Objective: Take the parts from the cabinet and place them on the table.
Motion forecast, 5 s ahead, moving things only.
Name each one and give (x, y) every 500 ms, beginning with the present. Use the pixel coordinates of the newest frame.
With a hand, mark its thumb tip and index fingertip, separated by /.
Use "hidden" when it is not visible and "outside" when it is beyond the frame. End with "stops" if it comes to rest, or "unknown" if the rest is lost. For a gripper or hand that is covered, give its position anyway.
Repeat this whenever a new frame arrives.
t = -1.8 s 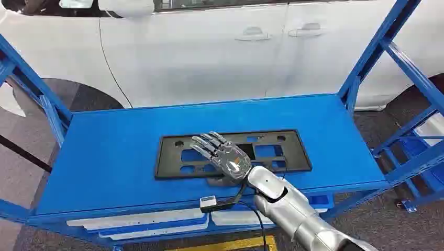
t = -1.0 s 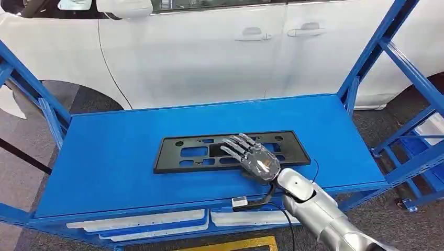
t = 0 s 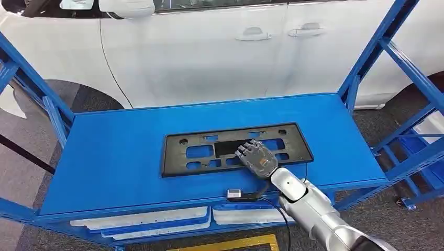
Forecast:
black license plate holder: (236, 149) (231, 149) (250, 135) (292, 115) (287, 137) (284, 148) (295, 165) (306, 155) (305, 130) (295, 148) (294, 154)
right robot hand: (244, 166)/(235, 153) (241, 164)/(233, 151) (252, 160)/(249, 143) (277, 160)/(286, 136) (277, 186)/(291, 159) (270, 199)/(287, 172) (275, 215)/(296, 189) (285, 205)/(306, 178) (287, 182)/(306, 155) (286, 196)/(302, 170) (286, 201)/(302, 176)

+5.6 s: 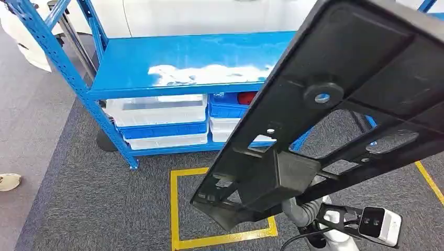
black license plate holder: (296, 153) (298, 163) (283, 167) (277, 184) (292, 189) (306, 193) (321, 191) (335, 184) (320, 191) (303, 199) (289, 195)
right robot hand: (287, 200)/(304, 176) (289, 208)/(305, 184) (275, 209)/(290, 187) (275, 229)/(289, 204) (284, 237)/(300, 210) (292, 245)/(312, 216) (301, 243)/(325, 216) (308, 239)/(336, 211) (298, 247)/(325, 217) (287, 250)/(312, 225) (278, 242)/(299, 219)

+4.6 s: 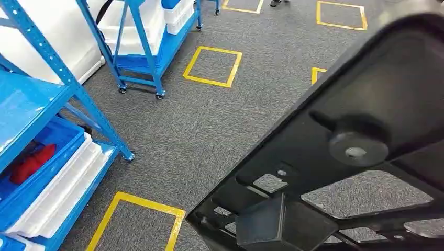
black license plate holder: (300, 200) (286, 194) (271, 187) (255, 173) (238, 147) (221, 121) (227, 127) (227, 130) (230, 134) (236, 135) (237, 137)
right robot hand: (285, 250)/(309, 227) (276, 240)/(297, 217) (268, 230)/(284, 207) (256, 213)/(270, 191) (242, 186)/(255, 165) (228, 160)/(240, 140) (233, 165)/(246, 145) (232, 167)/(246, 148) (236, 172)/(248, 151) (241, 174)/(255, 153) (242, 176)/(256, 155)

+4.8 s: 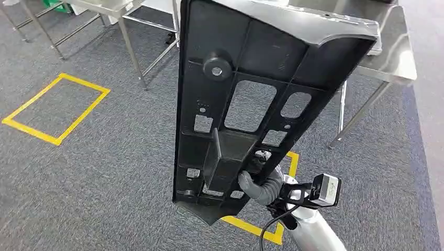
black license plate holder: (238, 136) (235, 140) (235, 141) (241, 143) (245, 137) (246, 133) (246, 132) (248, 132) (250, 133) stops
right robot hand: (243, 175)/(257, 154) (241, 178)/(254, 157) (241, 180)/(255, 160) (246, 180)/(260, 162) (250, 173)/(264, 155) (250, 169)/(265, 150) (249, 169)/(265, 150) (251, 170)/(266, 151) (253, 170)/(268, 151) stops

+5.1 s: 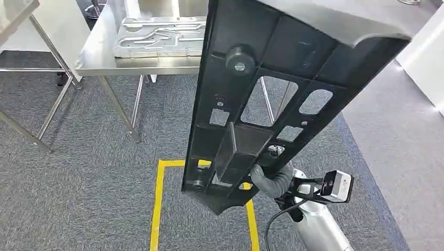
black license plate holder: (254, 130) (258, 130) (259, 129) (256, 126) (226, 136) (207, 145) (199, 150) (202, 146) (207, 146) (218, 131) (234, 74)
right robot hand: (255, 168)/(271, 149) (259, 168)/(273, 149) (260, 167)/(275, 148) (256, 164)/(271, 147) (235, 172)/(248, 153) (221, 179)/(234, 154) (216, 183)/(227, 152) (217, 180)/(229, 149) (220, 182)/(235, 152) (227, 169)/(244, 141) (241, 115)/(256, 91)

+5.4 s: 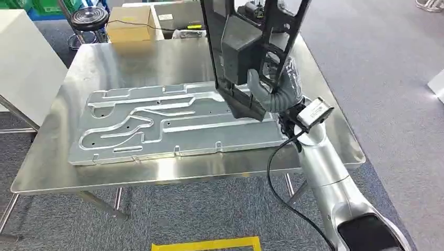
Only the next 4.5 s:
black license plate holder: (247, 29) (224, 68) (213, 105) (219, 121) (211, 125) (216, 126) (216, 128) (223, 130) (221, 126) (221, 116)
right robot hand: (251, 71)/(266, 51) (229, 92)/(231, 74) (218, 115)/(208, 101) (222, 132)/(214, 119) (215, 139)/(201, 121) (201, 142)/(191, 111) (237, 126)/(245, 78) (355, 158)/(380, 127) (416, 201)/(443, 184) (410, 235)/(431, 215)

